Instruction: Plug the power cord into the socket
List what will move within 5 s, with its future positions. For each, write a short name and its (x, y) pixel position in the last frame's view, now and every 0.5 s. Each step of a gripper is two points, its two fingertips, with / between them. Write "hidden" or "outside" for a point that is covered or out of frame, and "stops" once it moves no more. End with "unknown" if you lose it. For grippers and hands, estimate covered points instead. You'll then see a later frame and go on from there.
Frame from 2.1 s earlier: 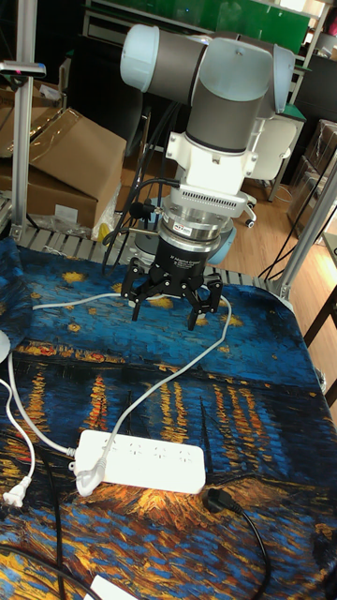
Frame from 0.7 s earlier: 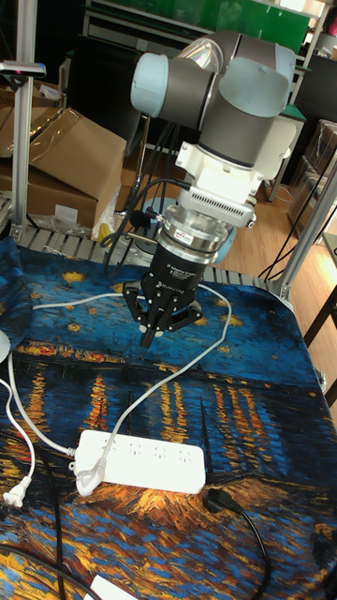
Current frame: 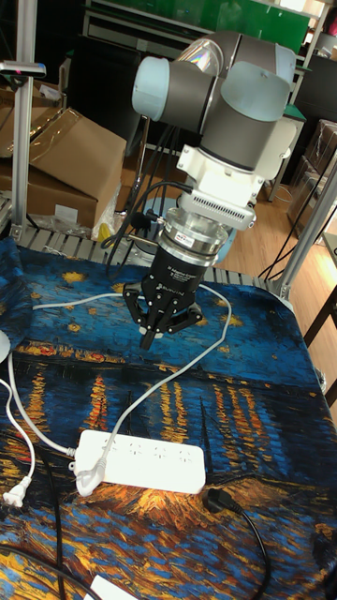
black two-finger gripper: (142, 347)/(146, 349) (139, 346)/(143, 347) (135, 344)/(140, 345) (137, 344)/(141, 346) (137, 345)/(142, 347) (137, 349)/(142, 351) (137, 354)/(141, 356) (135, 361)/(139, 362) (134, 367)/(138, 369) (129, 392)/(133, 394) (124, 417)/(129, 419)

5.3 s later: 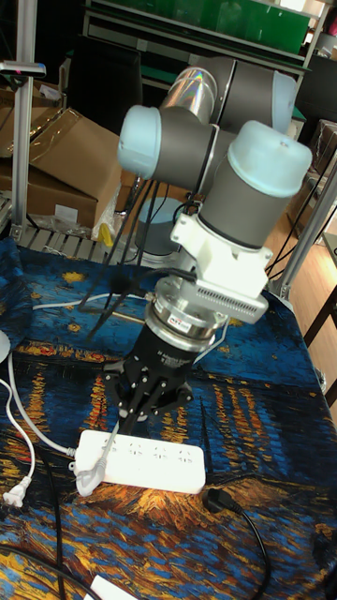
black two-finger gripper: (121, 432)/(126, 434) (108, 462)/(118, 465) (92, 486)/(106, 490) (75, 492)/(92, 494) (68, 495)/(87, 497) (77, 494)/(98, 496) (82, 495)/(103, 498) (86, 496)/(107, 499) (86, 496)/(107, 500) (86, 497)/(108, 500) (84, 491)/(106, 496)

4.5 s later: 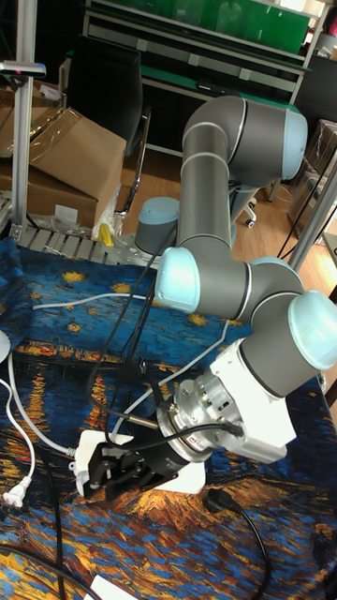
black two-finger gripper: (86, 497)/(108, 500) (84, 491)/(106, 496) (82, 485)/(103, 491) (84, 486)/(106, 494) (88, 490)/(110, 498) (86, 484)/(106, 493) (83, 478)/(103, 489) (81, 477)/(101, 489) (81, 480)/(100, 493) (80, 479)/(98, 492) (79, 477)/(95, 490)

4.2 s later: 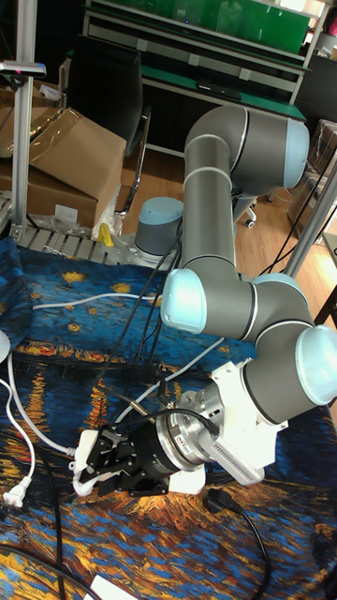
gray power cord plug: (88, 482) (87, 481) (86, 480) (85, 479) (84, 479) (85, 479) (90, 480) (114, 472) (145, 460) (150, 452) (155, 444)
black two-finger gripper: (81, 481)/(100, 493) (79, 478)/(97, 491) (78, 476)/(94, 489) (77, 474)/(91, 488) (77, 474)/(90, 488) (77, 475)/(91, 488) (83, 476)/(98, 487) (107, 469)/(123, 478) (137, 459)/(155, 465) (141, 452)/(159, 457) (145, 445)/(164, 450)

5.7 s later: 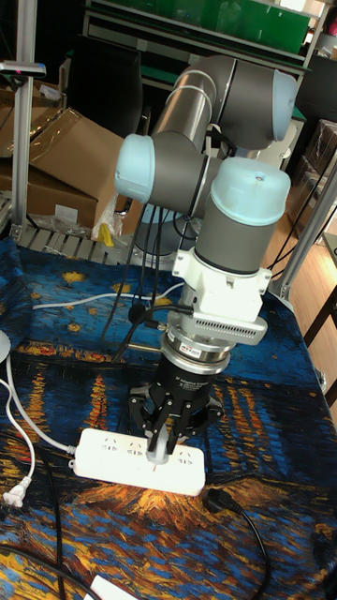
gray power cord plug: (159, 448) (153, 444) (145, 439) (141, 436) (141, 437) (142, 435) (143, 432) (142, 432) stops
black two-finger gripper: (151, 450)/(170, 453) (144, 446)/(163, 449) (137, 441)/(155, 444) (132, 438)/(150, 442) (133, 438)/(150, 442) (134, 437)/(151, 441) (134, 434)/(152, 438) stops

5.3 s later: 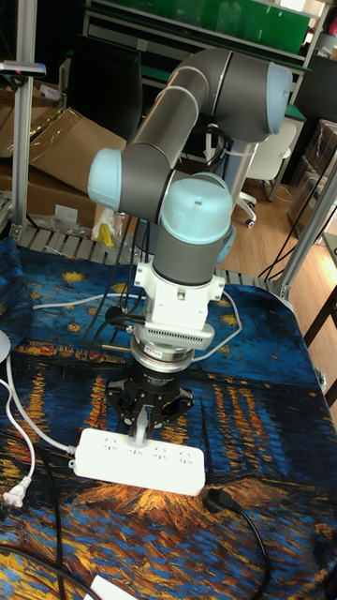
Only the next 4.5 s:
gray power cord plug: (139, 433) (139, 433) (139, 435) (138, 437) (138, 439) (138, 441) (137, 442) (137, 444) (137, 450) (137, 455)
white power strip: (139, 462) (139, 462) (139, 463) (139, 465) (139, 465) (139, 465) (138, 465) (138, 467) (138, 472) (138, 477)
black two-finger gripper: (132, 436)/(149, 439) (131, 436)/(149, 439) (131, 439)/(148, 441) (130, 441)/(147, 444) (130, 443)/(147, 446) (129, 444)/(146, 447) (129, 445)/(145, 448) (128, 447)/(145, 449) (127, 453)/(146, 455) (126, 458)/(147, 462)

